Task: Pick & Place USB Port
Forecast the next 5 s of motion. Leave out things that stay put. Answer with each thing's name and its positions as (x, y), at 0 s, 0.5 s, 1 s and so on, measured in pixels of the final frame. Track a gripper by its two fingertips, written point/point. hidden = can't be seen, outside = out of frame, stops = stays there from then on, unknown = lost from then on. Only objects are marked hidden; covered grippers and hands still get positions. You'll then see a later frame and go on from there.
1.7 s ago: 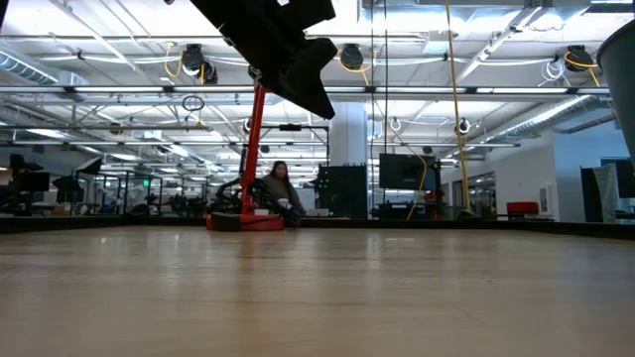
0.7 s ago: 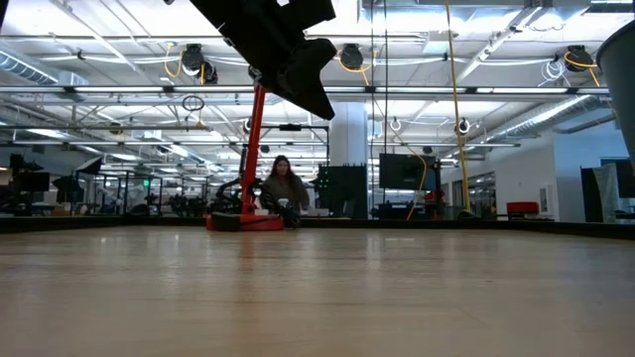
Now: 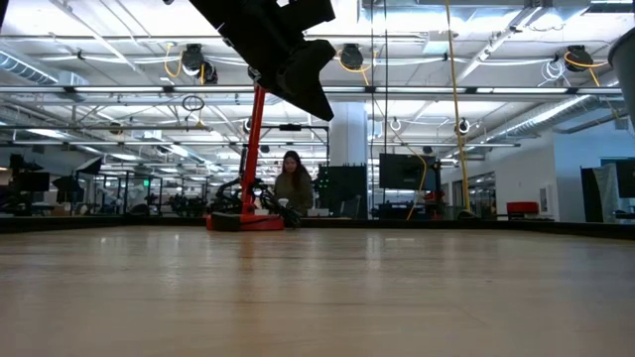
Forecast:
robot's left gripper: (326, 115)/(331, 117) (326, 116)/(330, 117) (326, 116)/(331, 117) (321, 120)/(326, 122) (320, 122)/(324, 124) (318, 123)/(322, 125) (314, 119)/(319, 121) (255, 10)/(257, 8) (193, 49)/(193, 43) (143, 136)/(143, 135) (5, 200)/(5, 200)
robot's right gripper: outside outside outside outside (536, 53)/(536, 53) (593, 89)/(593, 89) outside outside outside outside outside

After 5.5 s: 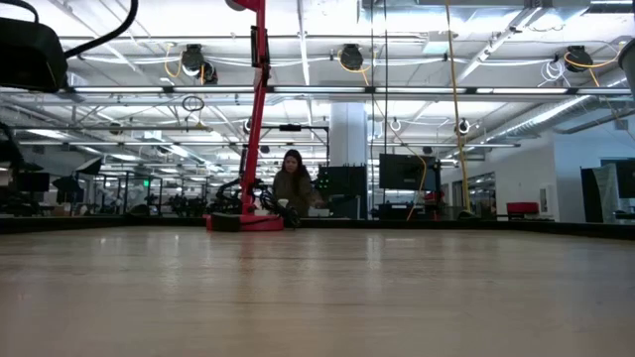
robot's left gripper: outside outside outside outside (118, 39)/(118, 39) (133, 76)/(133, 76) (154, 101)/(154, 101) (168, 116)/(168, 116) (170, 115)/(170, 114) (166, 151)/(166, 150) (179, 107)/(178, 105)

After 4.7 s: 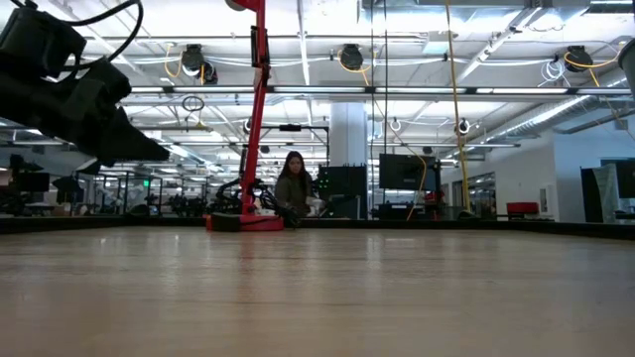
robot's left gripper: (167, 158)/(166, 157) (176, 118)/(175, 116) (169, 92)/(168, 90) (163, 95)/(162, 93) (164, 94)/(163, 92) stops
robot's right gripper: outside outside outside outside outside (384, 57)/(384, 57) (420, 92)/(420, 92) (449, 105)/(449, 105) (465, 121)/(465, 121) (488, 165)/(488, 165) (488, 137)/(488, 137)

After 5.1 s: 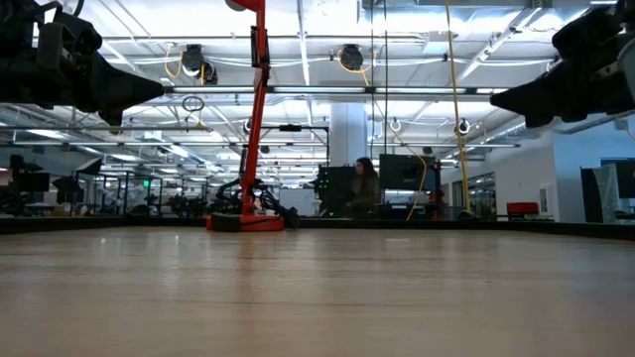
robot's right gripper: (490, 134)/(490, 134) (507, 112)/(507, 112) (508, 113)/(508, 113) (501, 122)/(501, 122) (496, 146)/(496, 146) (495, 148)/(495, 148) (493, 141)/(493, 141) stops

